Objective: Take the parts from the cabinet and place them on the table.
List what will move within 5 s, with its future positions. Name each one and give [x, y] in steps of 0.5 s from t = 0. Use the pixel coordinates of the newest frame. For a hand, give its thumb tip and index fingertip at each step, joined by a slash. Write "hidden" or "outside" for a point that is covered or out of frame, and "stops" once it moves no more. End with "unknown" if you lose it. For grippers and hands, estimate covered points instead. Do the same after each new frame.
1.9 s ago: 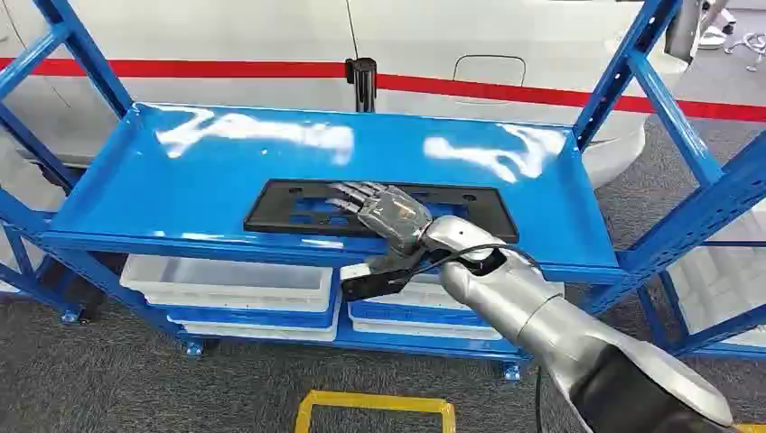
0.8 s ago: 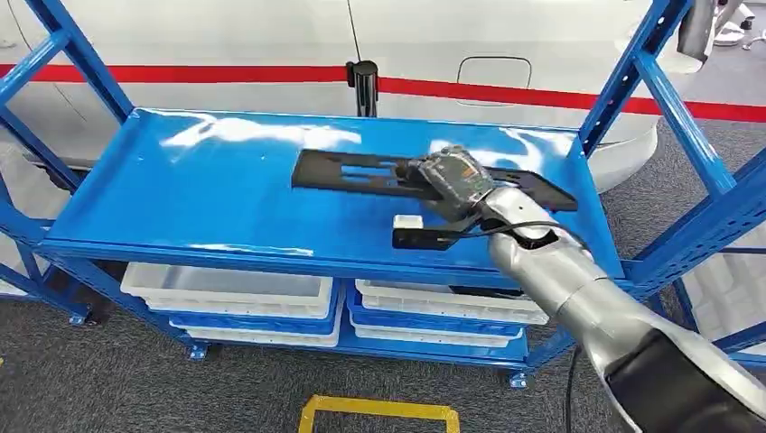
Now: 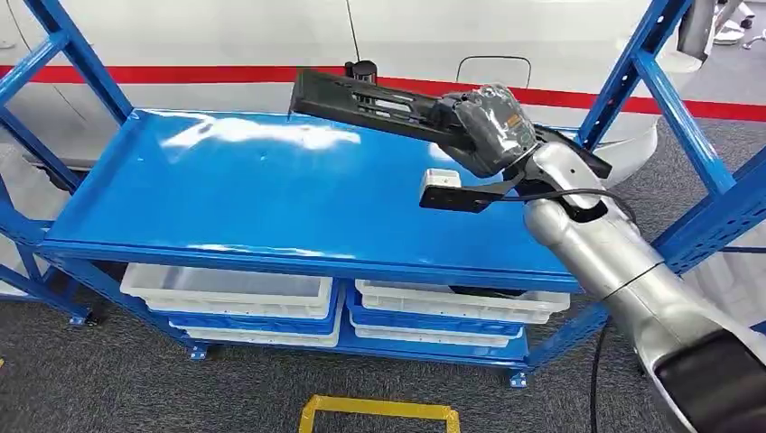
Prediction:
black plastic license plate holder: [449, 122] [458, 140] [458, 140] [460, 142] [463, 142] [467, 139] [471, 135] [481, 141] [481, 136] [491, 141] [489, 135]
right robot hand: [440, 140]/[429, 114] [456, 160]/[445, 129] [456, 160]/[445, 129] [456, 158]/[447, 128] [460, 156]/[451, 126] [469, 155]/[460, 124] [478, 154]/[468, 122] [488, 164]/[478, 132] [490, 159]/[480, 126] [498, 164]/[490, 132] [497, 158]/[488, 125]

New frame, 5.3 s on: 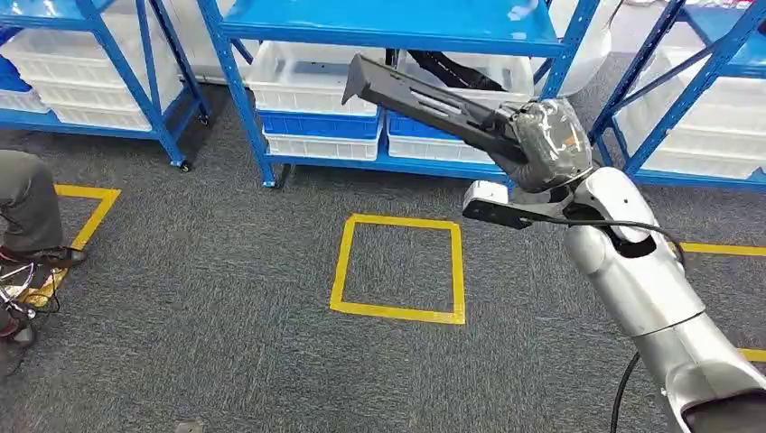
black plastic license plate holder: [488, 132] [490, 134] [492, 137] [484, 145] [460, 160] [445, 169] [444, 175] [436, 179] [424, 176] [418, 177] [410, 176]
right robot hand: [497, 154]/[487, 121] [499, 158]/[489, 124] [502, 162]/[492, 128] [491, 169]/[480, 137] [460, 181]/[449, 152] [441, 190]/[429, 163] [440, 197]/[427, 170] [433, 204]/[419, 175] [423, 203]/[409, 172] [419, 203]/[405, 173] [414, 203]/[400, 171]

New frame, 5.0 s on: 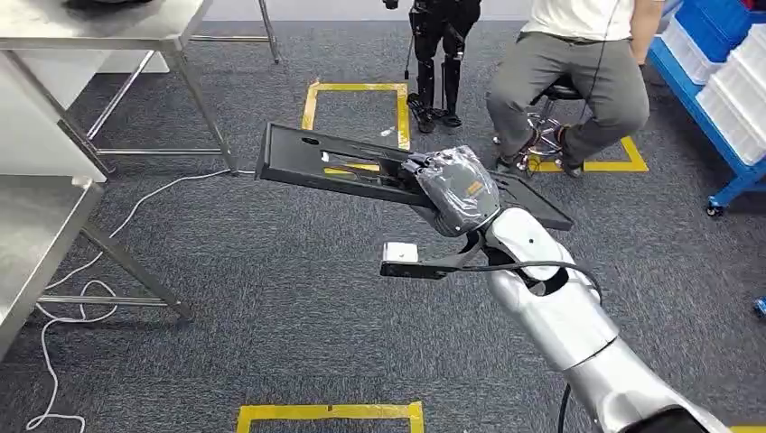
black plastic license plate holder: [410, 176] [415, 181] [405, 178] [407, 183] [426, 156] [450, 145] [462, 145] [431, 163] [439, 162] [470, 153] [475, 147]
right robot hand: [414, 203]/[400, 171] [418, 208]/[403, 175] [407, 205]/[393, 171] [410, 208]/[395, 176] [425, 179]/[412, 149] [449, 168]/[437, 137] [461, 168]/[450, 137] [427, 182]/[415, 154] [431, 178]/[419, 151] [455, 166]/[443, 141] [456, 158]/[443, 132]

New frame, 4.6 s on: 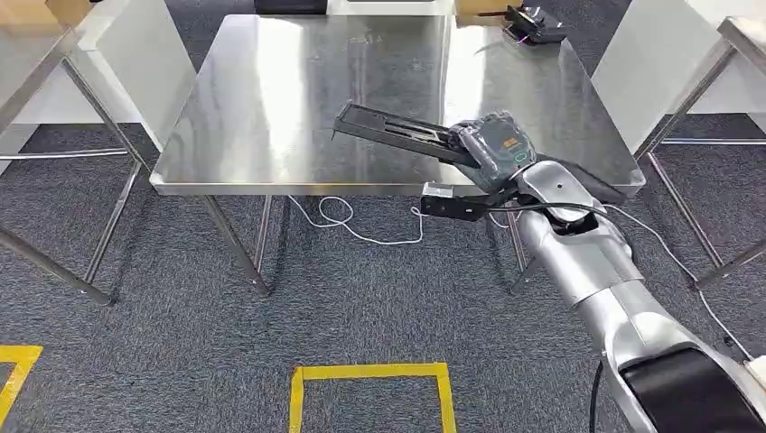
black plastic license plate holder: [476, 151] [474, 146] [474, 152] [470, 156] [470, 157] [467, 159] [463, 163] [464, 168] [471, 166] [477, 166] [466, 193]
right robot hand: [460, 164]/[448, 139] [455, 157]/[442, 131] [450, 164]/[437, 139] [445, 167]/[432, 142] [444, 168]/[431, 144] [441, 170]/[428, 146] [437, 174]/[424, 150] [439, 179]/[426, 154] [445, 176]/[431, 151] [450, 177]/[436, 152] [443, 188]/[431, 141]

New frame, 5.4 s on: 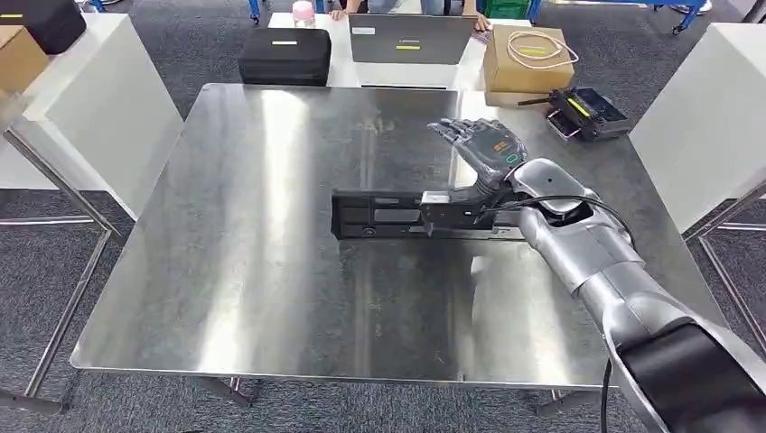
black plastic license plate holder: [455, 216] [458, 253] [459, 264] [458, 235] [456, 206] [454, 176] [451, 146] [474, 127] [466, 111] [450, 93] [434, 74]
right robot hand: [437, 196]/[427, 126] [429, 188]/[425, 122] [425, 182]/[423, 119] [424, 180]/[422, 116] [434, 175]/[437, 113] [460, 165]/[475, 108] [487, 163]/[521, 114] [520, 184]/[556, 143] [564, 313]/[598, 291] outside outside
human hand on the left: outside outside outside outside outside outside outside [196, 19]/[198, 31] [169, 59]/[165, 69] [156, 76]/[153, 85] [148, 85]/[148, 94]
human hand on the right: outside outside outside outside outside outside outside outside [300, 31]/[314, 41] [328, 54]/[347, 54] [363, 83]/[388, 71]

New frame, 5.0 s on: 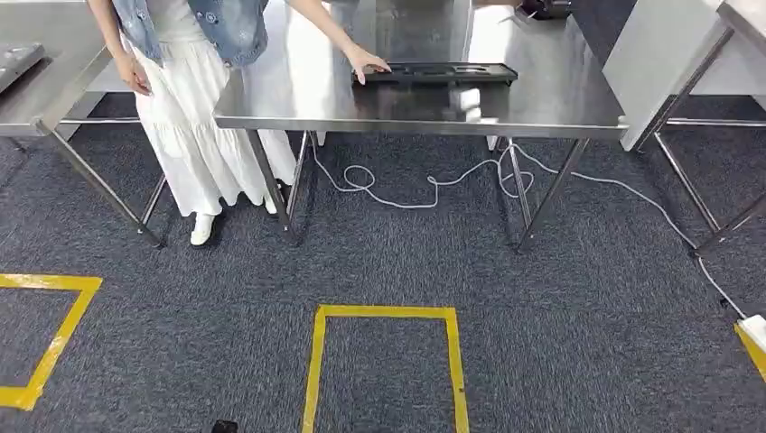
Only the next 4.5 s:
black plastic license plate holder: [434, 74] [231, 119] [63, 173] hidden hidden hidden hidden hidden hidden hidden
human hand on the left: [148, 85]/[148, 94] [72, 134]/[71, 146] outside outside outside outside outside outside outside outside
human hand on the right: [363, 83]/[388, 71] [173, 42]/[199, 67] outside outside outside outside outside outside outside outside

